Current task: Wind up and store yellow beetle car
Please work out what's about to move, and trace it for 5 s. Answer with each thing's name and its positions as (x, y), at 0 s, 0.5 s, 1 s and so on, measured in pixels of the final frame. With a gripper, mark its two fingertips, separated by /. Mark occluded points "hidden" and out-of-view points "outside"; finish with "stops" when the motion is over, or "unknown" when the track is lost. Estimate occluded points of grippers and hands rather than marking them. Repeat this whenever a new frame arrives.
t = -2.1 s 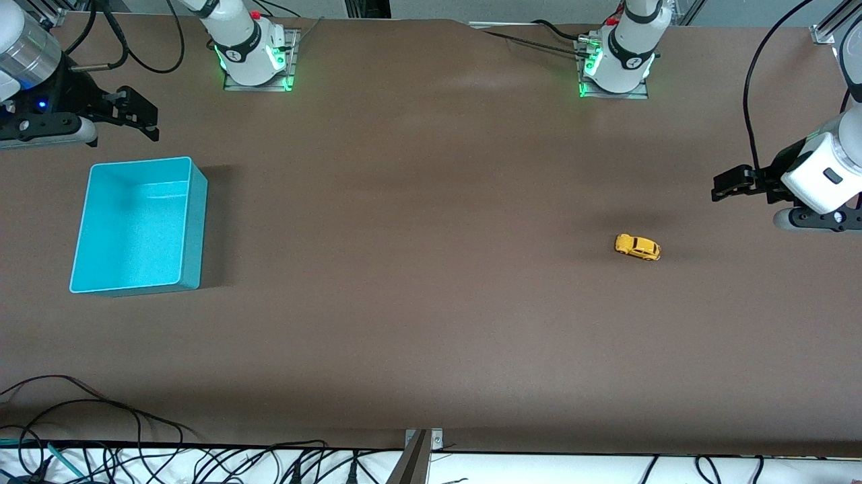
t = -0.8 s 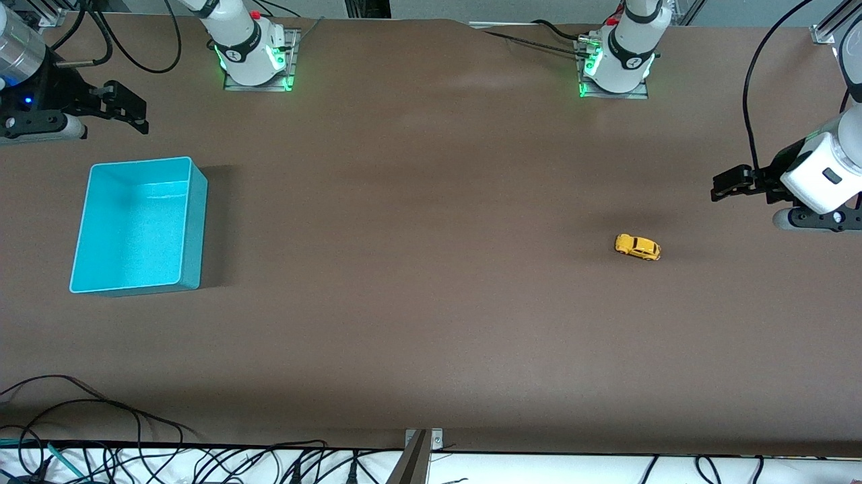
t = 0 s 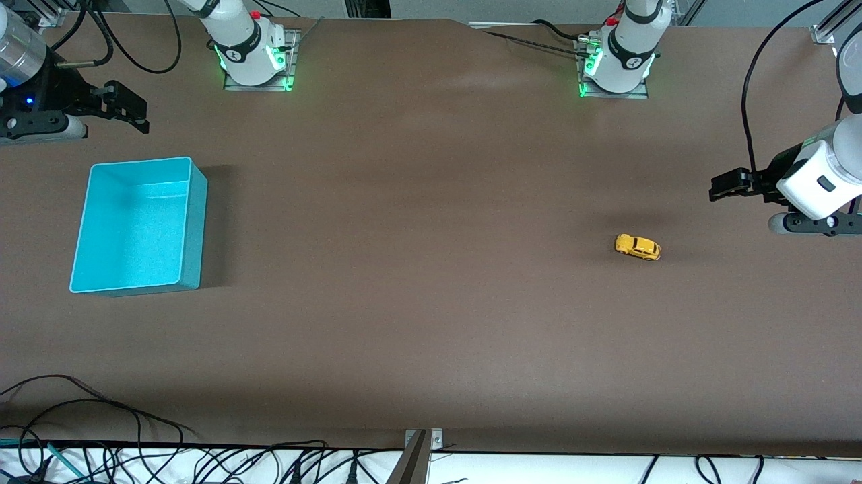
yellow toy beetle car: (637, 247) (637, 247) (637, 247) (637, 247) (637, 247) (637, 247) (637, 247) (637, 247) (637, 247) (617, 247) (591, 246)
robot's left gripper: (713, 195)/(763, 197) (713, 195)/(763, 197) (711, 193)/(760, 195) (704, 195)/(750, 188) (692, 220)/(726, 197) (671, 241)/(689, 208) (646, 246)/(657, 214) (642, 260)/(648, 230) (640, 258)/(644, 233) (639, 254)/(641, 239) (607, 253)/(607, 238)

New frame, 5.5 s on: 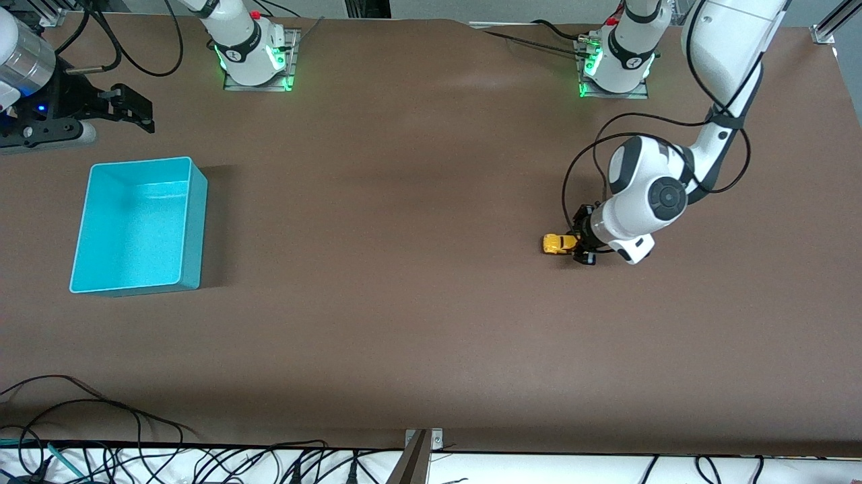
yellow toy beetle car: (566, 245) (563, 247) (584, 249) (610, 251) (636, 253) (645, 254) (640, 254) (570, 252) (401, 256) (231, 259) (234, 259)
robot's left gripper: (567, 251)/(567, 236) (562, 254)/(561, 239) (583, 257)/(582, 242) (615, 259)/(614, 244) (642, 262)/(641, 247) (649, 262)/(648, 247) (650, 263)/(649, 246) (653, 275)/(651, 241) (650, 277)/(651, 243) (658, 279)/(670, 246) (669, 268)/(694, 241)
robot's right gripper: (94, 135)/(149, 128) (95, 135)/(150, 128) (95, 135)/(150, 128) (95, 135)/(150, 128) (96, 135)/(150, 128) (96, 135)/(151, 128) (97, 135)/(151, 128) (99, 137)/(154, 130) (114, 143)/(167, 135) (112, 145)/(165, 136) (121, 167)/(172, 159)

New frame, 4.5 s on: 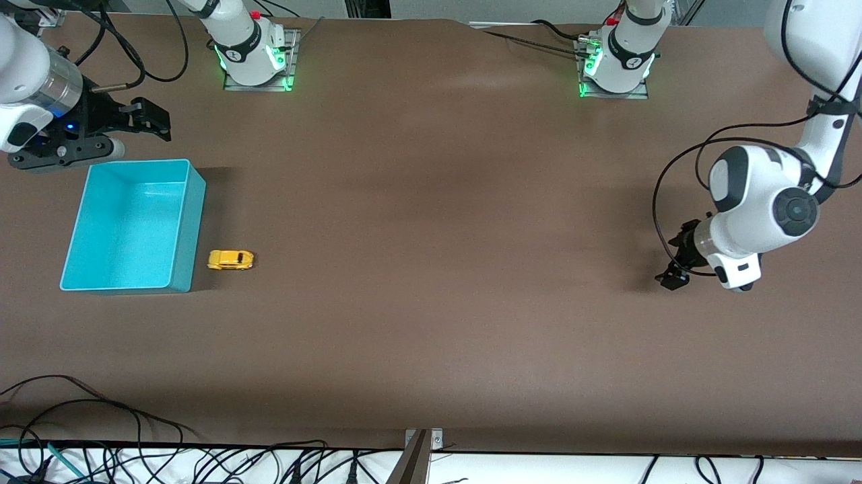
yellow toy beetle car: (230, 259) (234, 259) (234, 259) (234, 259) (234, 259) (234, 259) (234, 259) (230, 259) (225, 256) (208, 234) (158, 211)
robot's left gripper: (658, 279)/(670, 246) (669, 268)/(694, 241) (686, 251)/(727, 240) (697, 241)/(741, 235) stops
robot's right gripper: (112, 145)/(165, 136) (121, 167)/(172, 159) (178, 224)/(223, 210) (194, 253)/(220, 221) (212, 271)/(228, 236) (224, 285)/(239, 252) (231, 284)/(244, 253) (236, 277)/(243, 260) (231, 271)/(238, 254) (219, 244)/(225, 225) (166, 224)/(171, 204)

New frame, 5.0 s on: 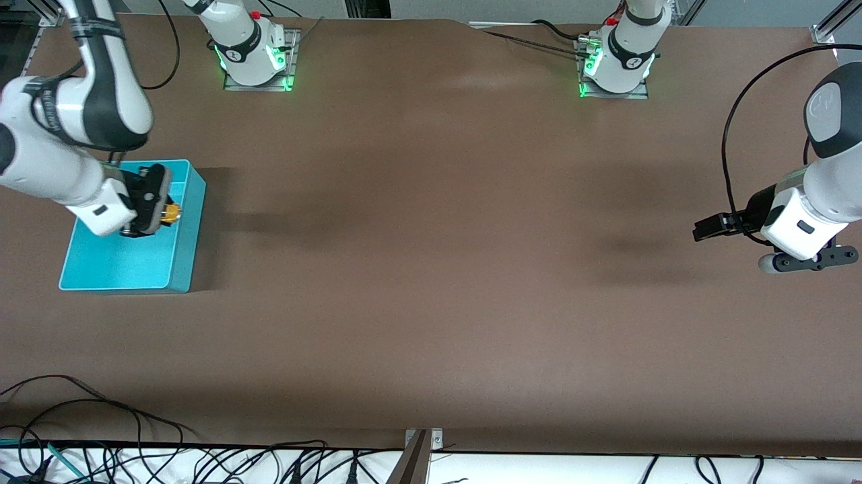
yellow toy beetle car: (159, 211) (128, 207) (133, 215) (140, 219) (145, 215) (150, 211) (155, 209) stops
robot's right gripper: (167, 224)/(173, 204) (134, 218)/(137, 199) (147, 226)/(149, 208) (149, 234)/(152, 216) (155, 233)/(158, 215) (162, 223)/(165, 206) (165, 217)/(167, 200) (141, 230)/(149, 195) (114, 223)/(135, 188) (108, 190)/(146, 165) (113, 161)/(159, 145)

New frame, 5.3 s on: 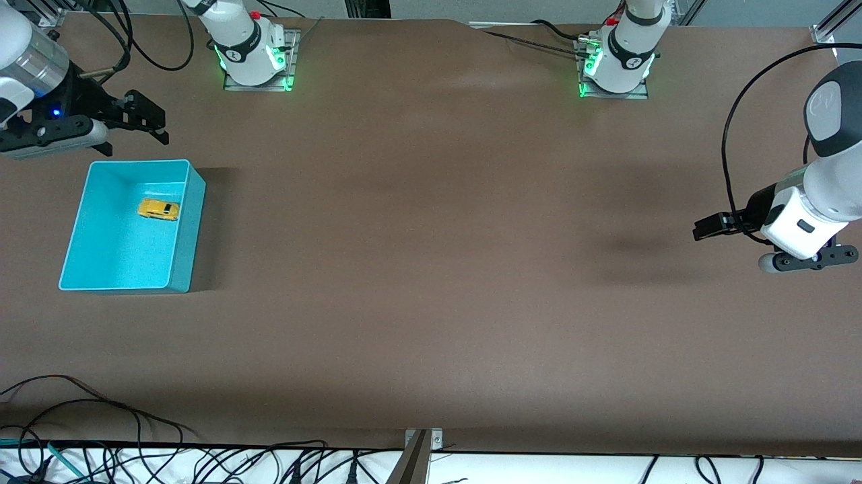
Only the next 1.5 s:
robot's right gripper: (112, 151)/(164, 140) (93, 159)/(148, 149) (97, 157)/(153, 149) (105, 153)/(160, 145)

